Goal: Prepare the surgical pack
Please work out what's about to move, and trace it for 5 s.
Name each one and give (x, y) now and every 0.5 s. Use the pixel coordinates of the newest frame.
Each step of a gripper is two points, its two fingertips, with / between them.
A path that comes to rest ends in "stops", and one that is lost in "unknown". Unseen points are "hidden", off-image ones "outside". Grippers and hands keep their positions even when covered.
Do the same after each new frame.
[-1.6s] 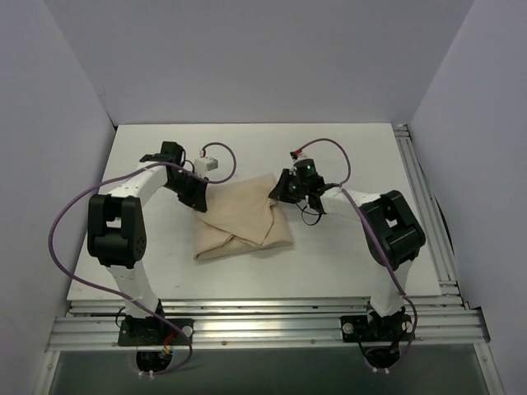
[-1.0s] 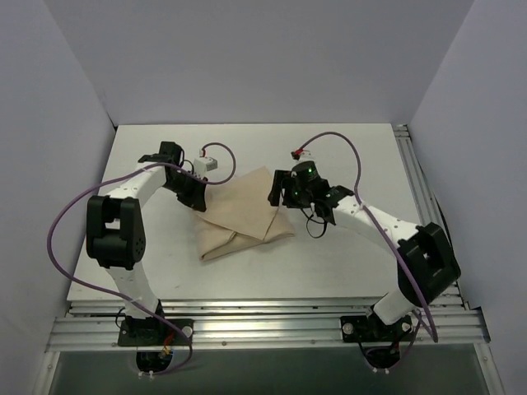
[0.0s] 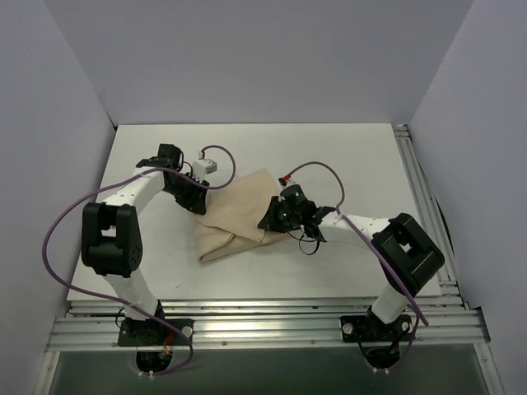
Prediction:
beige folded cloth pack: (242, 216) (240, 218) (238, 219) (236, 221) (236, 223) (236, 224) (235, 224) (235, 225) (234, 226) (232, 226) (228, 224)
robot's left gripper: (201, 208)/(206, 213) (224, 203)/(234, 227) (225, 227)/(229, 252) (228, 231)/(232, 248) (241, 238)/(244, 264) (245, 250)/(245, 250) (245, 249)/(245, 249) (243, 250)/(243, 251) (241, 251)/(241, 251) (239, 250)/(239, 250) (235, 259)/(235, 259)
robot's right gripper: (258, 226)/(260, 227) (255, 231)/(257, 231) (254, 231)/(256, 231) (252, 242)/(254, 242) (249, 246)/(251, 247) (249, 245)/(251, 246) (256, 230)/(272, 232) (271, 240)/(287, 241) (268, 246)/(282, 247) (263, 248)/(273, 249) (263, 241)/(265, 243)

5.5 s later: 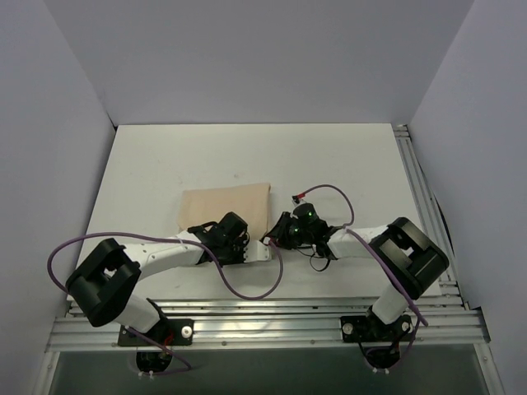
robot's left gripper: (235, 258)/(235, 258) (231, 257)/(230, 277) (215, 230)/(219, 258) (196, 234)/(199, 261) (201, 229)/(205, 252) (206, 244)/(206, 248) (208, 241)/(208, 241) (209, 237)/(209, 237) (210, 237)/(210, 237) (212, 224)/(217, 243) (215, 228)/(215, 228)
robot's right gripper: (264, 239)/(266, 240) (269, 224)/(283, 227) (256, 236)/(264, 237) (226, 248)/(227, 249) (217, 254)/(218, 255) (216, 252)/(217, 253) (215, 247)/(217, 248) (212, 235)/(213, 236) (216, 232)/(218, 233) stops

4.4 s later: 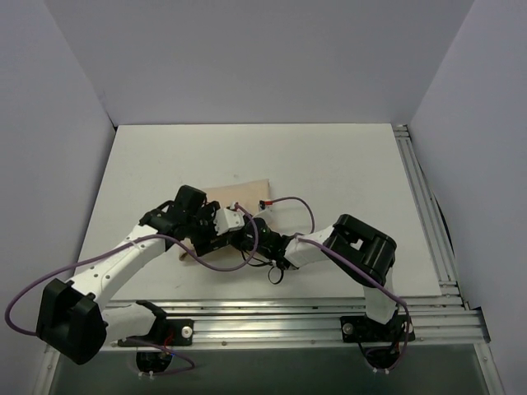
beige folded cloth pack: (228, 221) (229, 222) (228, 223) (229, 225) (229, 227) (229, 227) (229, 227) (229, 227) (229, 227) (234, 226) (297, 204)
robot's left gripper: (211, 225)/(217, 247) (215, 228)/(215, 229) (214, 232)/(214, 232) (215, 245)/(216, 246) (216, 240)/(216, 260) (223, 228)/(230, 245) (220, 233)/(226, 251) (227, 234)/(232, 254) (211, 232)/(215, 239) (206, 231)/(214, 245) (183, 190)/(200, 206)
robot's right gripper: (219, 231)/(220, 232) (219, 232)/(220, 233) (220, 228)/(221, 229) (248, 216)/(249, 217) (244, 222)/(245, 222) (250, 225)/(252, 225) (267, 200)/(285, 202) (261, 209)/(274, 210) (261, 210)/(269, 211) (265, 209)/(267, 209) (334, 198)/(335, 199)

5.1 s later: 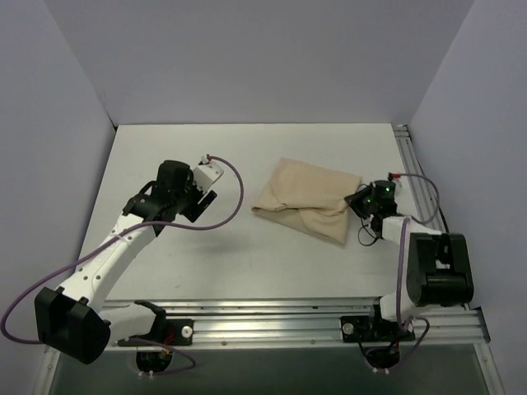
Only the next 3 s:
beige folded cloth pack: (308, 200) (331, 188) (355, 177) (378, 165) stops
robot's left gripper: (181, 190)/(199, 206) (175, 190)/(194, 205) (172, 191)/(191, 206) (170, 192)/(189, 206) (170, 194)/(189, 209) (147, 222)/(168, 234) (133, 240)/(156, 249)
robot's right gripper: (348, 198)/(349, 201) (399, 217)/(399, 219) (396, 205)/(395, 208) (394, 187)/(394, 190) (396, 164)/(403, 192) (372, 196)/(393, 219) (363, 206)/(388, 224)

